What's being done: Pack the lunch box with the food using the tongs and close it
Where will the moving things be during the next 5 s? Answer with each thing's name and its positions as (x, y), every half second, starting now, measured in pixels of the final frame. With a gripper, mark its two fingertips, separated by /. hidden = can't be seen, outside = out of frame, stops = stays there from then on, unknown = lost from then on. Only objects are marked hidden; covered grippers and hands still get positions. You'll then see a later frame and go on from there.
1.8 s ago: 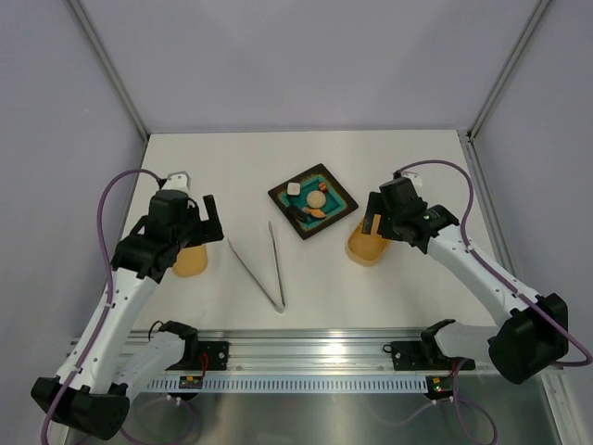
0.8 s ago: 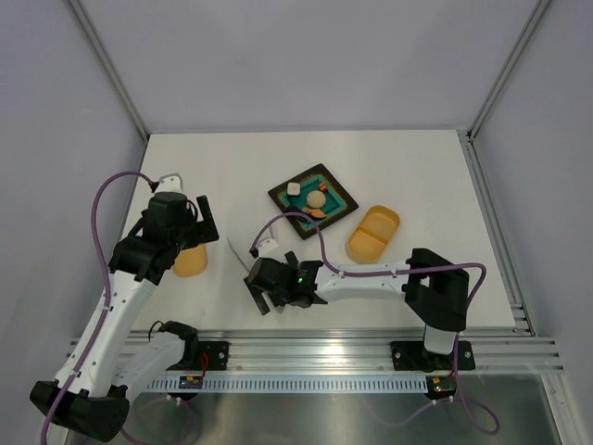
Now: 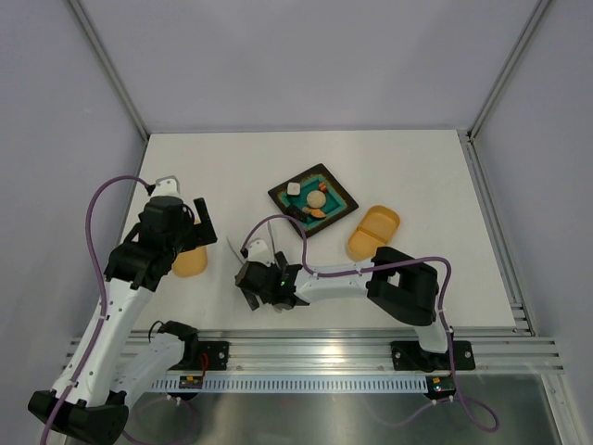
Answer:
metal tongs: (263, 269) (260, 267) (268, 261) (298, 243) (332, 221) (331, 215) (328, 210) (326, 206) stops
robot's right gripper: (255, 295)/(281, 280) (252, 286)/(278, 273) (266, 280)/(274, 276) (289, 238)/(298, 235) (331, 228)/(343, 227) (326, 222)/(340, 220) (322, 214)/(337, 213) stops

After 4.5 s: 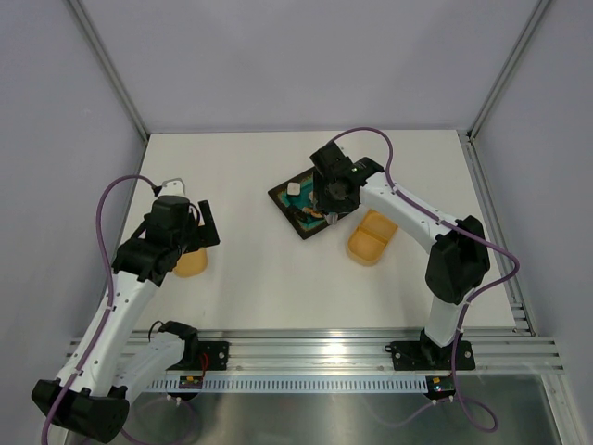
metal tongs: (324, 205) (325, 204) (334, 204) (363, 213) (386, 231) (383, 231) (379, 228) (375, 217) (344, 208) (333, 205) (330, 202)
round beige bun: (318, 197) (318, 196) (326, 192) (354, 195) (380, 217) (378, 220) stops
robot's right gripper: (318, 211)/(336, 211) (320, 211)/(334, 211) (323, 207)/(336, 207) (371, 218)/(382, 220) (383, 236)/(394, 238) (377, 238)/(391, 241) (375, 236)/(392, 240) (371, 219)/(386, 222) (338, 215)/(352, 214) (329, 214)/(342, 212) (323, 208)/(337, 206)

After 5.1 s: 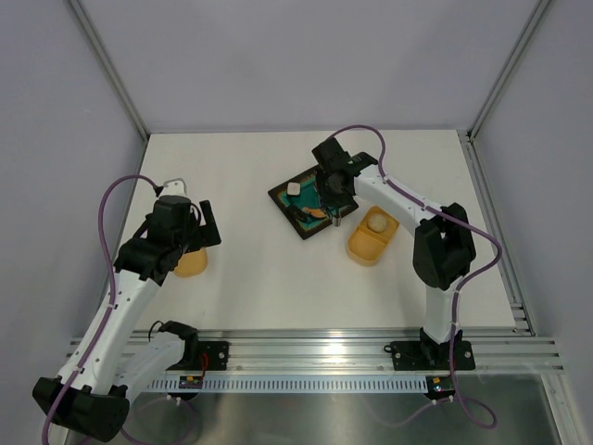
metal tongs: (329, 201) (329, 201) (329, 201) (347, 198) (392, 225) (396, 238) (394, 240) (393, 239) (393, 237) (383, 234) (364, 229)
small red sausage piece: hidden hidden hidden (338, 170) (387, 195) hidden hidden hidden hidden hidden hidden
robot's right gripper: (324, 208)/(337, 206) (324, 207)/(338, 206) (326, 207)/(335, 206) (346, 202)/(355, 202) (390, 229)/(399, 231) (393, 245)/(402, 247) (389, 244)/(399, 246) (389, 245)/(398, 246) (387, 244)/(399, 247) (387, 244)/(400, 246) (388, 238)/(400, 240)

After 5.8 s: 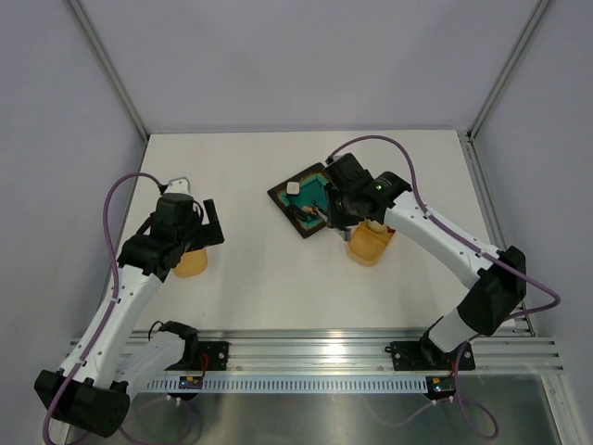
metal tongs: (332, 221) (319, 214) (315, 214) (315, 217) (315, 221) (315, 225) (314, 229) (313, 224) (313, 218) (321, 209) (327, 205)
black oblong food piece: (297, 213) (297, 213) (297, 213) (297, 213) (298, 213) (299, 213) (301, 212) (301, 205) (302, 199) (311, 190) (318, 188)
robot's right gripper: (330, 224)/(336, 223) (313, 215)/(321, 214) (311, 217)/(323, 214) (311, 220)/(324, 218) (312, 222)/(325, 220) (309, 225)/(322, 224) (311, 232)/(323, 232) (314, 230)/(320, 231) (313, 223)/(319, 223) (315, 218)/(321, 218) (325, 211)/(331, 211)

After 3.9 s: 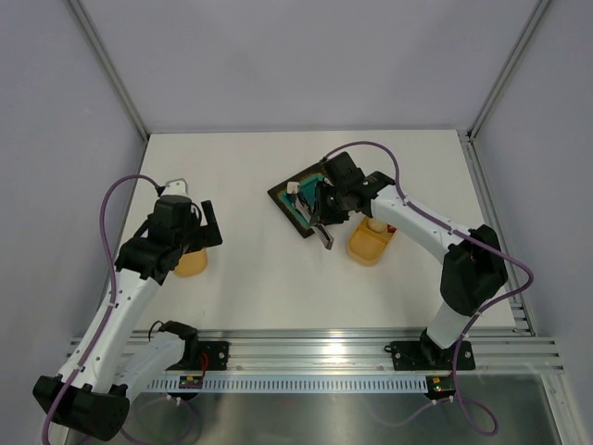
metal tongs: (312, 220) (320, 210) (327, 205) (328, 209) (330, 212) (332, 203) (313, 206) (284, 235) (280, 260) stops
black oblong food piece: (301, 200) (310, 191) (318, 187) (318, 192) (318, 196) (318, 196) (318, 196) hidden (318, 196) stops
robot's right gripper: (313, 223)/(319, 223) (315, 221)/(321, 221) (324, 209)/(331, 209) (325, 216)/(332, 216) (325, 216)/(336, 216) (327, 205)/(339, 205) (322, 197)/(334, 197) (278, 248)/(289, 243) (283, 273)/(294, 266) (279, 279)/(301, 265) (279, 281)/(305, 267)

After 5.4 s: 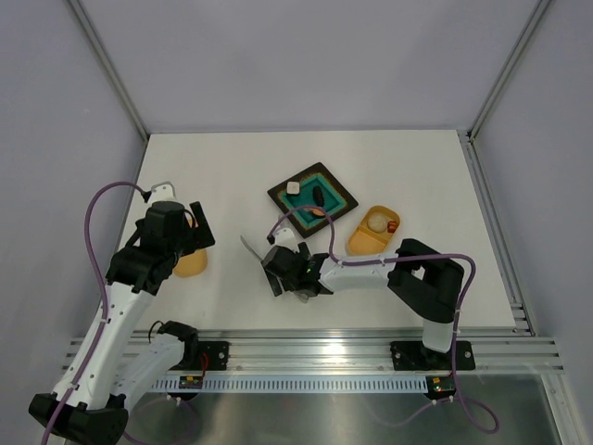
metal tongs: (279, 265) (276, 264) (282, 256) (315, 216) (339, 216) (336, 207) (334, 201) (333, 202) (332, 203) (341, 198) (364, 201)
black oblong food piece: (318, 196) (318, 196) (318, 196) hidden (318, 196) (318, 196) (318, 196) (318, 196) (318, 193) (327, 186) (351, 180)
robot's right gripper: (278, 283)/(301, 272) (277, 278)/(287, 274) (280, 272)/(286, 268) (319, 231)/(326, 230) (338, 228)/(348, 227) (334, 218)/(345, 217) (331, 203)/(343, 202) (330, 206)/(345, 205) (332, 210)/(339, 210) (338, 197)/(343, 197) (370, 217)/(377, 218)

